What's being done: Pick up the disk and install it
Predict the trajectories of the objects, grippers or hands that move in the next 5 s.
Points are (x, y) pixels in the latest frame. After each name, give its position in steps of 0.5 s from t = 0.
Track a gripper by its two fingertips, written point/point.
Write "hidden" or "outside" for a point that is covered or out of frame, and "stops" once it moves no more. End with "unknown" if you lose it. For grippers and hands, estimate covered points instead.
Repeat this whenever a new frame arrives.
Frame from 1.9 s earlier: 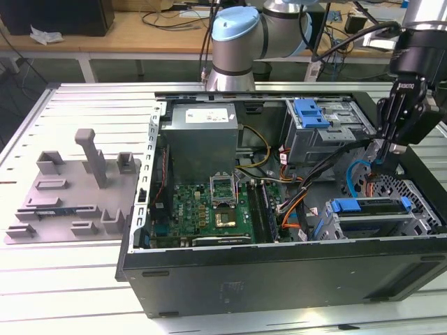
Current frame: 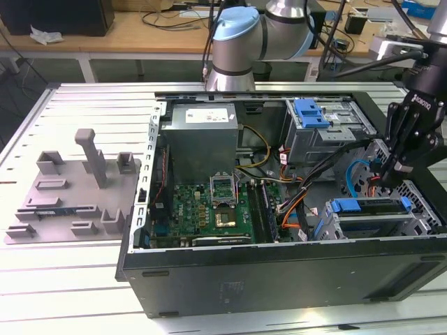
gripper: (390, 178)/(392, 181) (390, 179)/(392, 182) (390, 180)/(392, 183) (390, 181)/(392, 184) (389, 181)/(391, 184) (390, 184)/(392, 187) (391, 188)/(393, 192) stops

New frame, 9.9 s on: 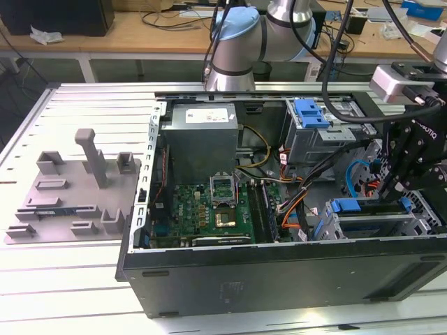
gripper: (388, 193)/(391, 196) (388, 193)/(390, 196) (387, 193)/(390, 197) (387, 193)/(389, 197) (386, 194)/(388, 198) (386, 195)/(388, 199) (386, 193)/(390, 201) (390, 188)/(395, 196) (395, 182)/(401, 190) (398, 178)/(404, 186) (399, 177)/(405, 185)

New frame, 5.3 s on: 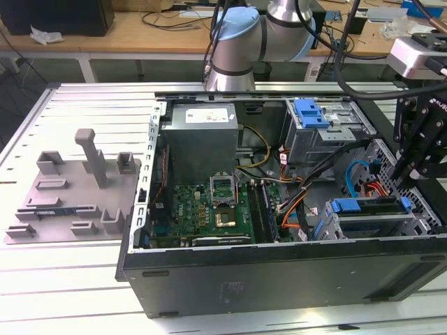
gripper: (399, 177)/(405, 185) (399, 177)/(405, 185) (397, 170)/(403, 178) (395, 166)/(401, 173) (395, 164)/(403, 174) (393, 159)/(402, 169) (393, 159)/(403, 168) (392, 159)/(401, 168) (383, 160)/(392, 168) (377, 161)/(386, 169) (375, 162)/(384, 171)

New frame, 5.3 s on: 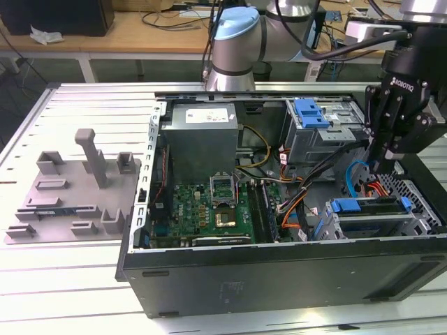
gripper: (374, 163)/(383, 171) (374, 163)/(382, 171) (373, 164)/(381, 172) (375, 167)/(377, 169) (375, 167)/(377, 169) (375, 167)/(377, 169) (375, 167)/(377, 170) (376, 170)/(379, 173) (378, 174)/(380, 177) (378, 175)/(380, 178) (381, 177)/(383, 181)

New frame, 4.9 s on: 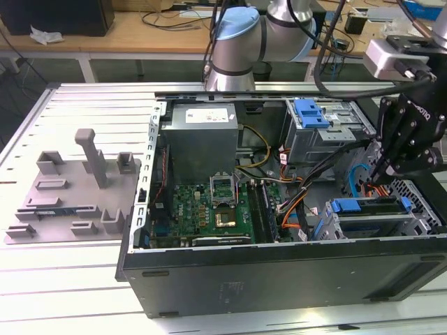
gripper: (380, 177)/(382, 180) (383, 178)/(385, 182) (380, 180)/(382, 183) (380, 181)/(382, 185) (381, 181)/(382, 185) (382, 183)/(384, 187) (381, 184)/(383, 188) stops

